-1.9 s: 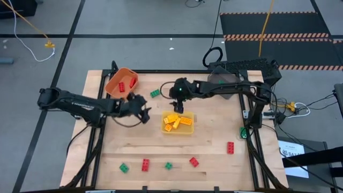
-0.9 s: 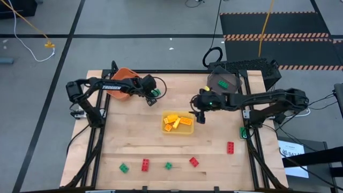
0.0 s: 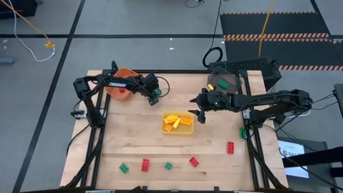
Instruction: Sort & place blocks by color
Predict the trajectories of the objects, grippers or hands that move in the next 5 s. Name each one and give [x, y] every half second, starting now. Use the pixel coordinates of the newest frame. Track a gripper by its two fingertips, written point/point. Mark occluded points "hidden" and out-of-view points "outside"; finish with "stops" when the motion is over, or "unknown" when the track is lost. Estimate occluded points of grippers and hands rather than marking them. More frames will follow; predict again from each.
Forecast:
long green block: [156, 93] [160, 93] [172, 102] [178, 108] [178, 109] [177, 109] [185, 99] hidden hidden hidden hidden
robot's left gripper: [151, 92]/[155, 98] [159, 93]/[161, 97] [173, 96]/[173, 100] [176, 108]/[176, 112] [177, 108]/[176, 112] [176, 108]/[176, 112] [174, 97]/[175, 106] [173, 111]/[172, 122] [172, 121]/[171, 132] [171, 120]/[171, 131] [174, 119]/[174, 130]
robot's right gripper: [188, 110]/[189, 101] [188, 110]/[189, 101] [186, 107]/[186, 97] [182, 113]/[180, 104] [180, 114]/[179, 106] [178, 113]/[177, 110] [184, 106]/[184, 103] [212, 80]/[213, 78] [219, 80]/[222, 76] [217, 81]/[222, 76] [206, 113]/[207, 106]

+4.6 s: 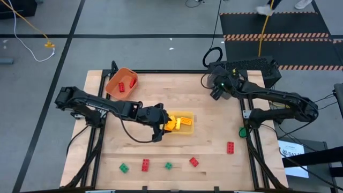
small green block: [168, 166] [168, 166] [168, 166] [168, 166] [168, 166] [169, 166] [172, 168] [174, 169] [175, 170] hidden hidden
robot's left gripper: [172, 120]/[172, 131] [174, 121]/[173, 132] [168, 142]/[166, 153] [169, 161]/[166, 172] [170, 159]/[167, 169] [170, 159]/[168, 166] [172, 159]/[169, 168] [175, 164]/[170, 175] [179, 163]/[175, 173] [174, 149]/[172, 159] [174, 146]/[172, 157]
robot's right gripper: [214, 84]/[219, 79] [206, 118]/[206, 110] [200, 138]/[198, 129] [200, 156]/[197, 147] [199, 158]/[196, 149] [198, 156]/[195, 147] stops

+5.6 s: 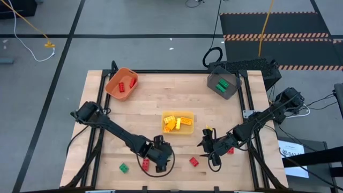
robot's left gripper: [169, 150]/[170, 160] [168, 148]/[169, 158] [174, 148]/[175, 153] [188, 145]/[187, 150] [190, 143]/[190, 148] [190, 141]/[190, 149] [194, 131]/[193, 142] [179, 105]/[180, 116] [177, 103]/[178, 114] [176, 105]/[178, 116] [176, 112]/[176, 123]
robot's right gripper: [199, 155]/[197, 146] [200, 155]/[197, 146] [195, 153]/[192, 145] [192, 150]/[189, 143] [187, 148]/[184, 143] [187, 141]/[186, 139] [202, 104]/[203, 102] [213, 80]/[215, 78] [218, 78]/[221, 76] [214, 82]/[220, 77] [205, 121]/[204, 113]

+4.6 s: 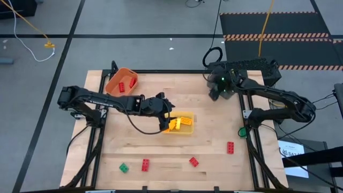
long red block: [230, 148] [230, 148] [230, 148] [230, 148] [230, 148] [230, 148] [219, 140] [201, 127] [192, 122] [190, 122] [187, 120]
robot's left gripper: [175, 107]/[177, 117] [176, 113]/[177, 124] [177, 112]/[177, 124] [177, 100]/[178, 111] [177, 95]/[178, 106] [177, 96]/[179, 106] [175, 100]/[176, 110] [180, 102]/[180, 113] [184, 117]/[183, 129] [184, 114]/[184, 125] [187, 113]/[187, 124]
robot's right gripper: [209, 89]/[215, 83] [205, 126]/[205, 119] [223, 143]/[228, 136] [226, 147]/[234, 143] [225, 150]/[234, 146] [226, 147]/[231, 142] [221, 141]/[223, 138] [197, 126]/[197, 122] [188, 127]/[188, 122] [186, 125]/[187, 120] [185, 120]/[187, 115]

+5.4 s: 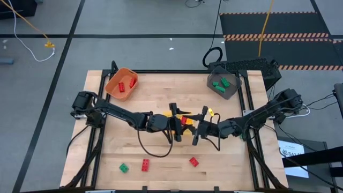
long red block: [184, 120] [185, 118] [183, 113] hidden hidden hidden hidden [126, 81] stops
robot's left gripper: [191, 113]/[193, 124] [190, 111]/[192, 119] [186, 107]/[188, 112] [158, 75]/[162, 79] [131, 71]/[136, 74] [125, 78]/[131, 81] [128, 80]/[136, 85] [138, 103]/[146, 110] [133, 140]/[142, 147] [141, 161]/[150, 167] [138, 162]/[148, 167]
robot's right gripper: [181, 121]/[183, 116] [182, 119]/[184, 114] [183, 117]/[187, 109] [186, 120]/[190, 112] [188, 118]/[192, 110] [189, 117]/[194, 109] [193, 111]/[199, 104] [195, 109]/[201, 102] [205, 99]/[212, 93] stops

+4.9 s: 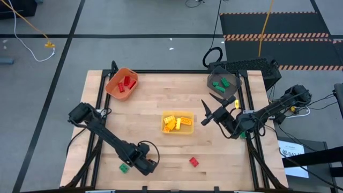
robot's left gripper: [139, 161]/[149, 166] [139, 160]/[144, 164] [138, 145]/[142, 148] [130, 102]/[134, 104] [120, 86]/[125, 87] [125, 89]/[128, 90] [134, 112]/[138, 115] [132, 142]/[133, 148] [130, 158]/[128, 167] [124, 164]/[121, 173] [125, 164]/[121, 172]

